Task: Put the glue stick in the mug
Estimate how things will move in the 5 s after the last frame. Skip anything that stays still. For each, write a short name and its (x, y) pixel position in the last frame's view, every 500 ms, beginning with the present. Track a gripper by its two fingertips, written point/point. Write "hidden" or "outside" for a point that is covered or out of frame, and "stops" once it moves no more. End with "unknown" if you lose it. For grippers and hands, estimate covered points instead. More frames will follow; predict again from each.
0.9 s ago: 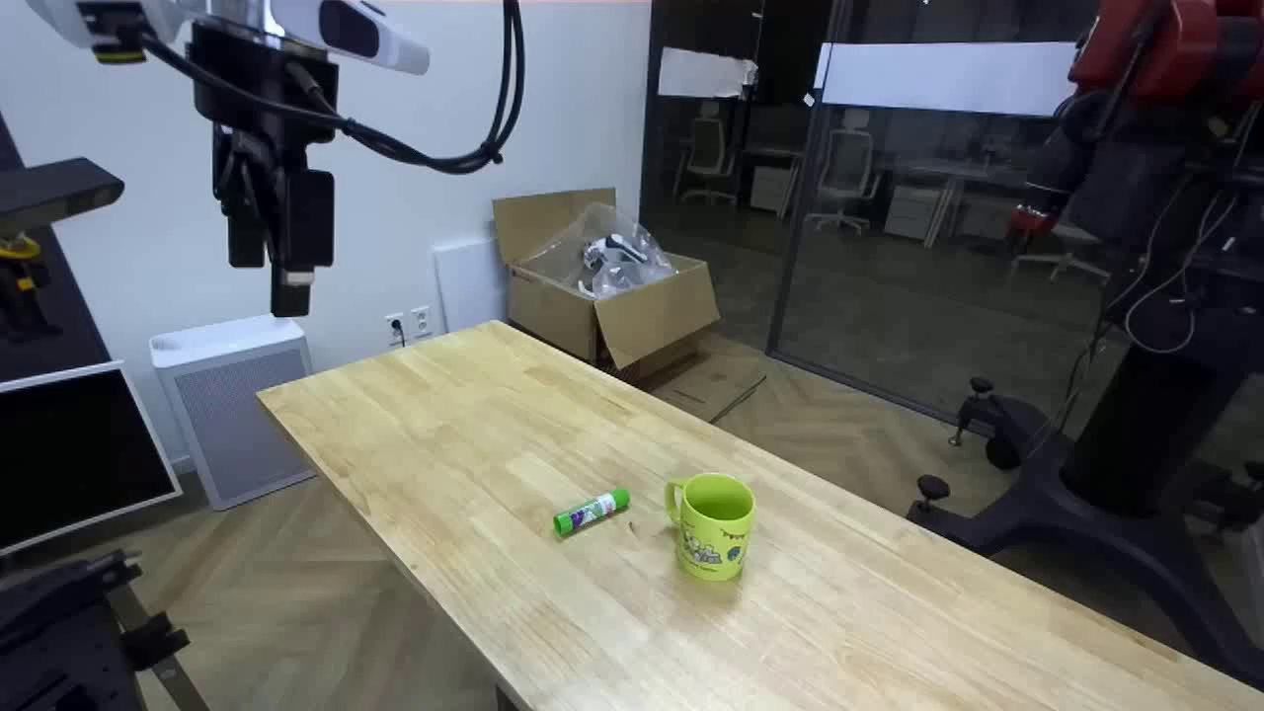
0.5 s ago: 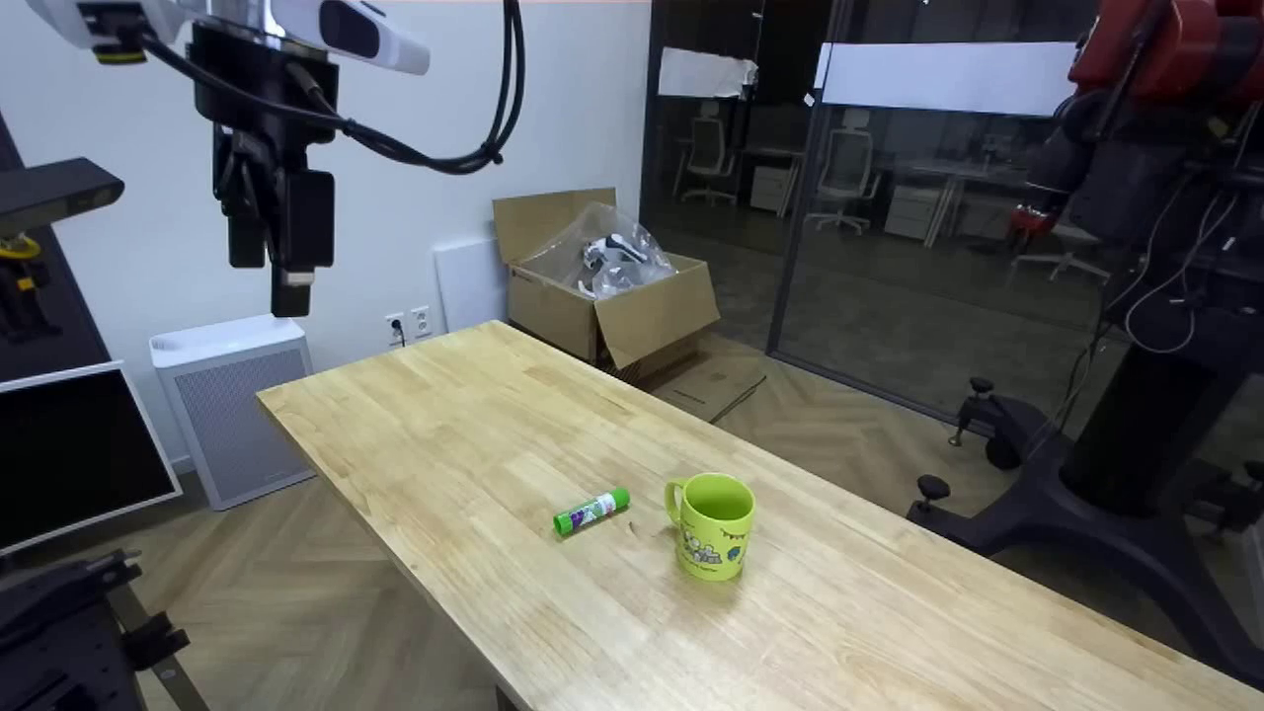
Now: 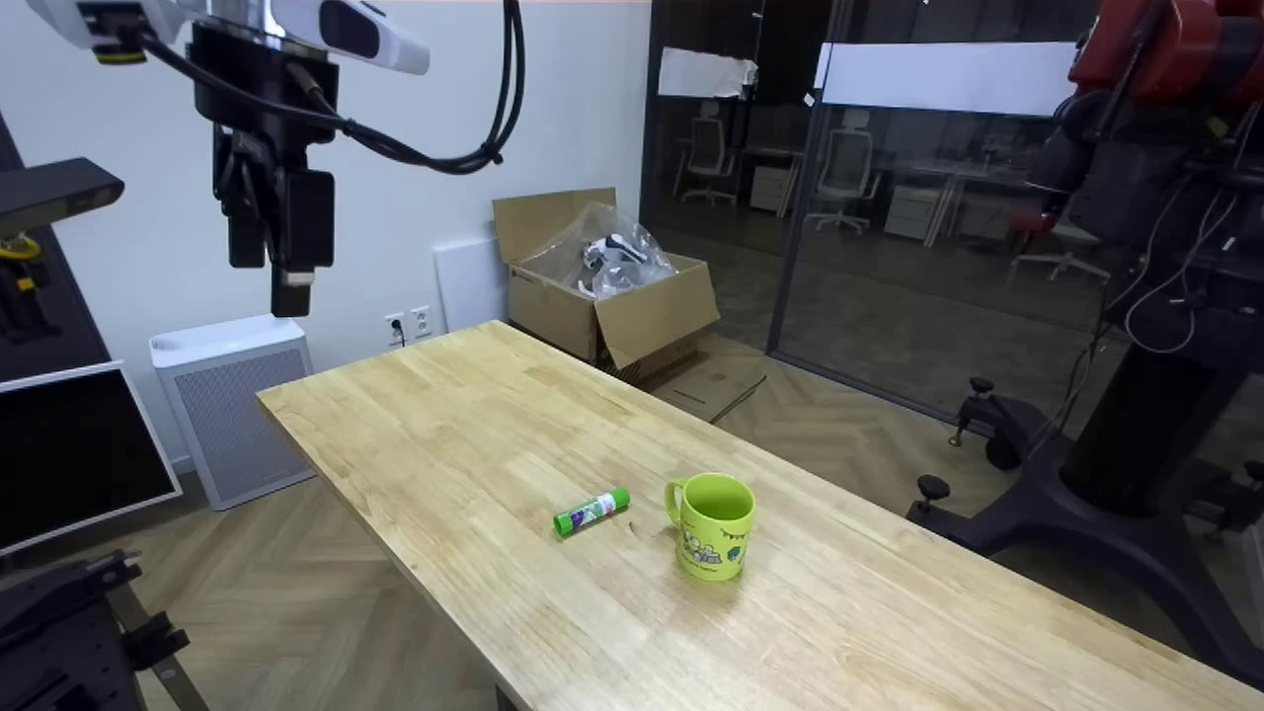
gripper: (293, 310)/(252, 265) (441, 317)/(394, 281) (548, 387)/(501, 353) (559, 388)/(517, 351) (597, 409)/(571, 365) (604, 454)/(580, 416) (600, 463)/(576, 426) (594, 496)/(567, 458) (595, 527)/(559, 489) (599, 537)/(572, 513) (597, 529)/(584, 517)

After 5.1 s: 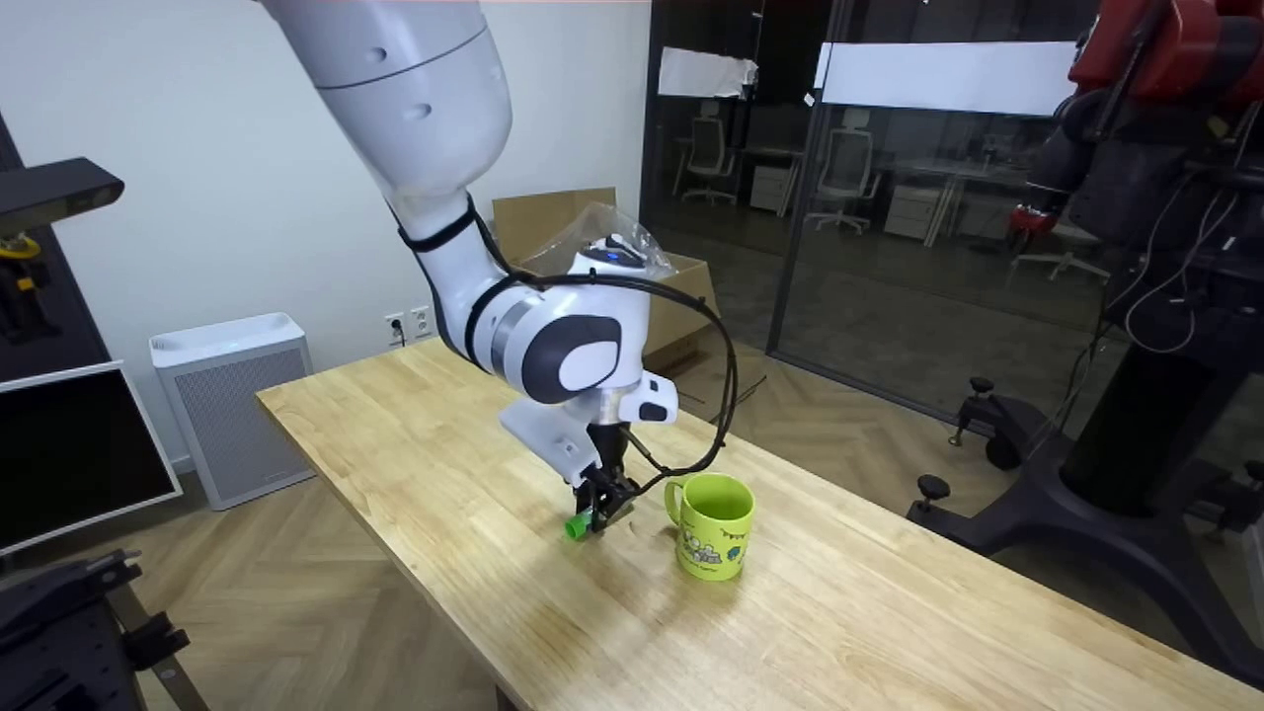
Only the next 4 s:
green and white glue stick: (602, 513) (634, 472) (662, 436) (694, 438) (764, 425) (741, 433) (734, 454) (722, 492) (715, 515)
gripper: (599, 527)/(586, 515) (627, 489)/(614, 479) (660, 455)/(647, 446) (696, 458)/(681, 449) (763, 444)/(750, 435) (730, 452)/(721, 441) (735, 462)/(725, 450) (741, 477)/(723, 452) (735, 491)/(708, 450)

